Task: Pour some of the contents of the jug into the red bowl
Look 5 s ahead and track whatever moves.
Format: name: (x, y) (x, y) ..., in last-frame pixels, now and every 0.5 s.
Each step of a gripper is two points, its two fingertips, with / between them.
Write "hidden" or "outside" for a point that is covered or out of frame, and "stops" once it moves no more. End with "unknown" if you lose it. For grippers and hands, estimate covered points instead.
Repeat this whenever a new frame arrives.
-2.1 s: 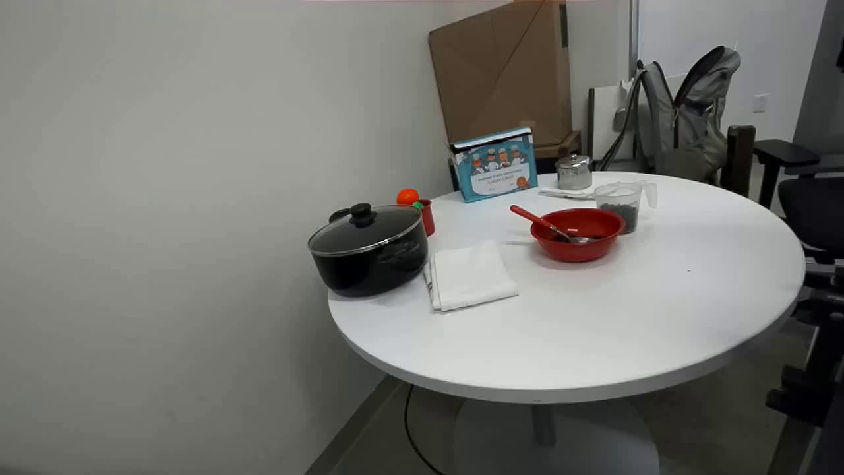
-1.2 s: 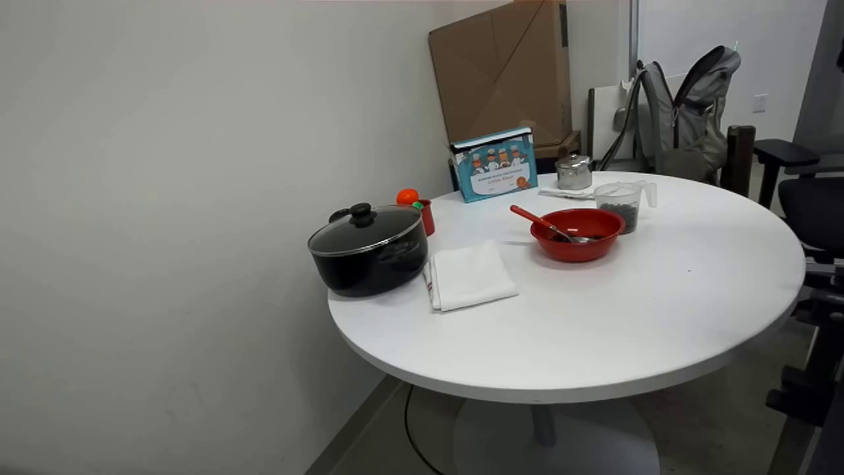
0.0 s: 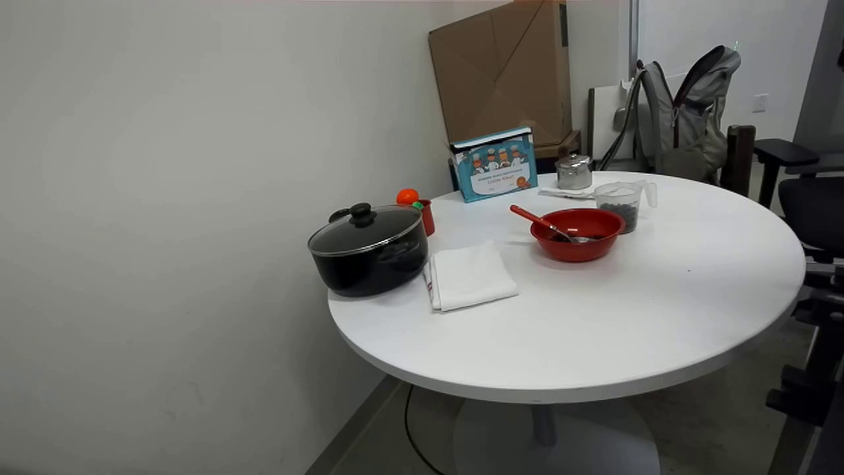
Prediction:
clear measuring jug: (621, 207) (621, 207) (621, 207) (621, 207) (621, 207) (621, 207) (621, 207) (619, 207) (609, 196) (598, 158) (595, 134)
gripper: outside (649, 29)/(690, 23) (638, 97)/(677, 93) (635, 125)/(671, 123) (638, 153)/(674, 152) (643, 180)/(678, 183) (645, 193)/(669, 197) (648, 198)/(656, 200) (638, 189)/(647, 191) (627, 147)/(636, 147) (625, 99)/(634, 100)

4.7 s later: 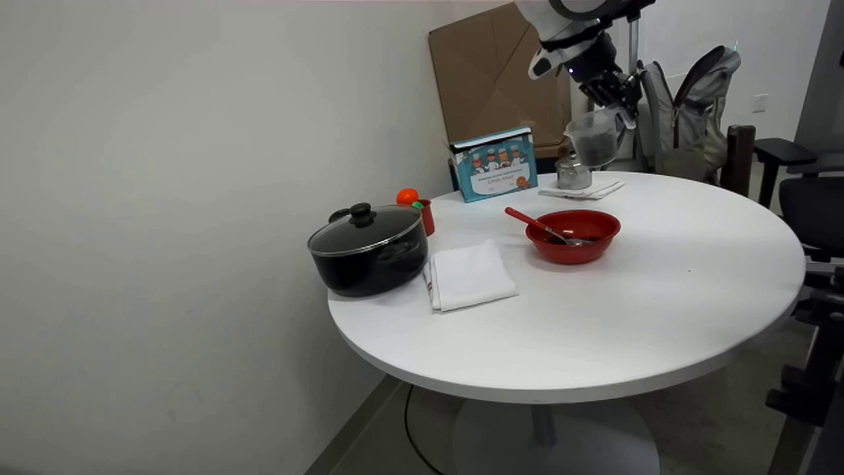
clear measuring jug: (595, 137) (596, 131) (601, 127) (604, 131) (598, 133) (588, 130) (582, 128) (578, 129) (580, 128) (593, 138) (599, 150)
gripper: (625, 120)/(634, 121) (624, 93)/(634, 93) (625, 87)/(636, 88) (629, 86)/(639, 87) (608, 87)/(618, 89) (589, 77)/(600, 79) (587, 82)/(598, 83) (576, 80)/(588, 81) (577, 80)/(589, 81) (597, 88)/(608, 90) (611, 110)/(621, 112)

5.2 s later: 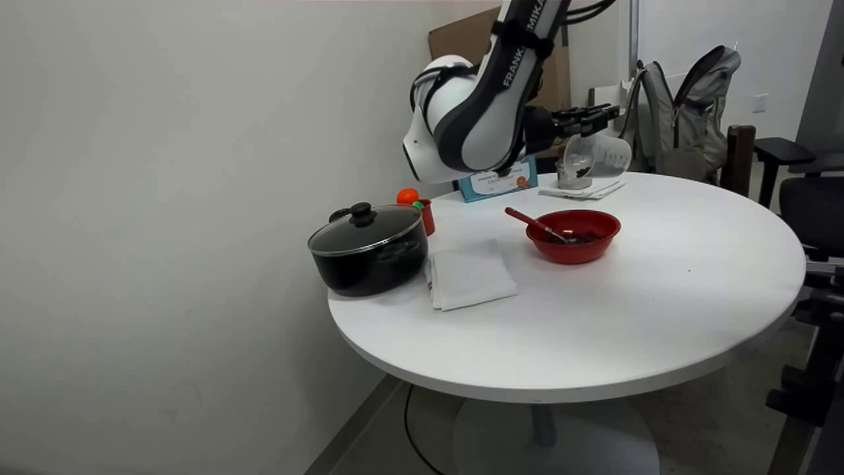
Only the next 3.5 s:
clear measuring jug: (597, 153) (584, 127) (584, 115) (594, 143) (603, 171) (611, 194) stops
gripper: (609, 109)/(618, 110) (610, 83)/(617, 83) (625, 87)/(630, 87) (627, 121)/(629, 124) (643, 178)/(645, 181) (649, 190)/(652, 196) (645, 172)/(649, 183) (658, 101)/(654, 107)

